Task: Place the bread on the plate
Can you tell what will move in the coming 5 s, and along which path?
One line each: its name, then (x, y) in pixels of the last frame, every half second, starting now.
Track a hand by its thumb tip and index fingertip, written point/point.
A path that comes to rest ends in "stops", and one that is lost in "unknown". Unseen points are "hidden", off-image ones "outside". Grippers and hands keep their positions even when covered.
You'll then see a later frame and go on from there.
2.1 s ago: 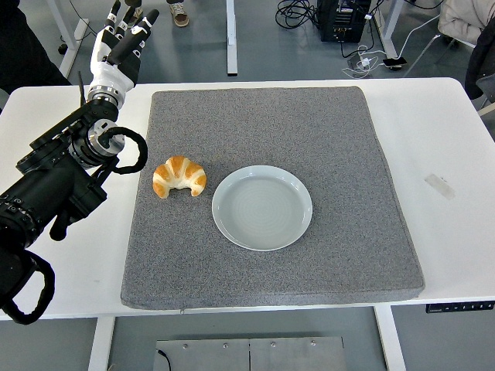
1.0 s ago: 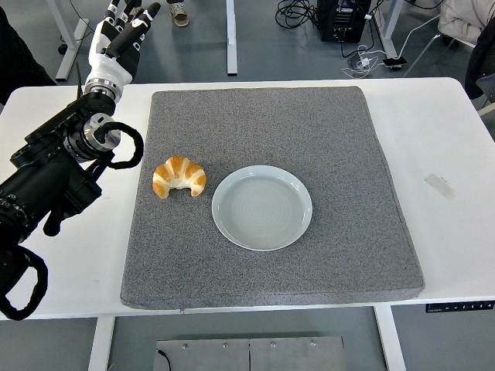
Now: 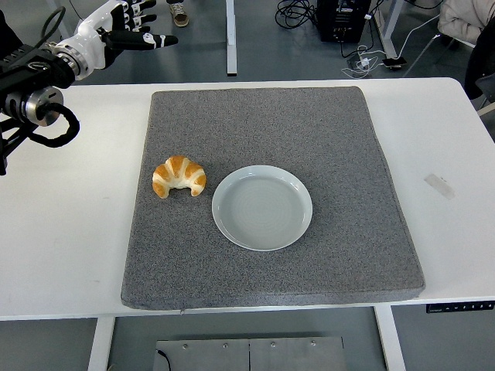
croissant: (179, 176) (179, 176) (179, 176) (179, 176) (179, 176) (179, 176) (179, 176) (180, 176) (180, 176) (180, 165) (174, 126)
white and black robot hand: (177, 40)/(152, 0) (188, 82)/(174, 20) (184, 125)/(189, 55) (176, 157)/(191, 89) (173, 185)/(196, 121) (175, 191)/(197, 128) (182, 194)/(204, 132) (186, 193)/(206, 140) (186, 192)/(205, 159) (187, 180)/(203, 157) (183, 141)/(199, 118)

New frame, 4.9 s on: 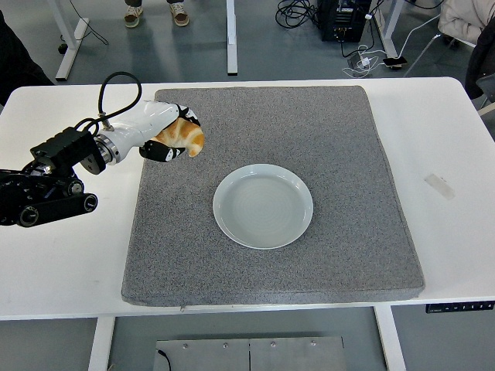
croissant: (176, 134) (166, 82) (169, 56) (173, 43) (187, 43) (229, 54) (279, 87) (290, 118) (281, 153) (273, 181) (267, 191)
white and black robot hand: (185, 150)/(200, 127) (176, 98)/(192, 74) (179, 73)/(196, 46) (183, 61)/(200, 34) (197, 61)/(216, 34) (238, 72)/(259, 45) (285, 104)/(311, 79) (294, 134)/(321, 112) (283, 168)/(310, 149) (273, 193)/(299, 176) (269, 203)/(294, 186)

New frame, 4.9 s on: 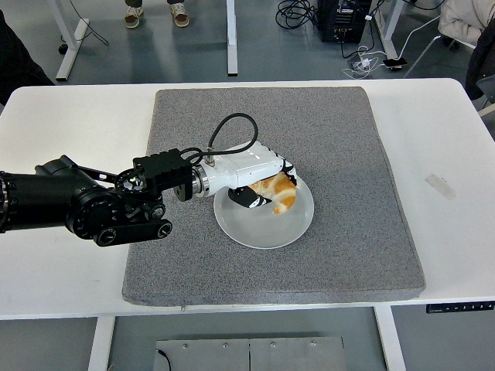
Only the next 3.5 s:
croissant: (269, 189) (262, 198) (261, 199) (265, 196) stops
white and black robot hand: (271, 201)/(296, 184) (265, 208)/(289, 192) (262, 209)/(286, 192) (268, 210)/(304, 181) (264, 195)/(307, 153) (263, 147)/(301, 83) (243, 59)/(231, 11) (194, 17)/(152, 0)

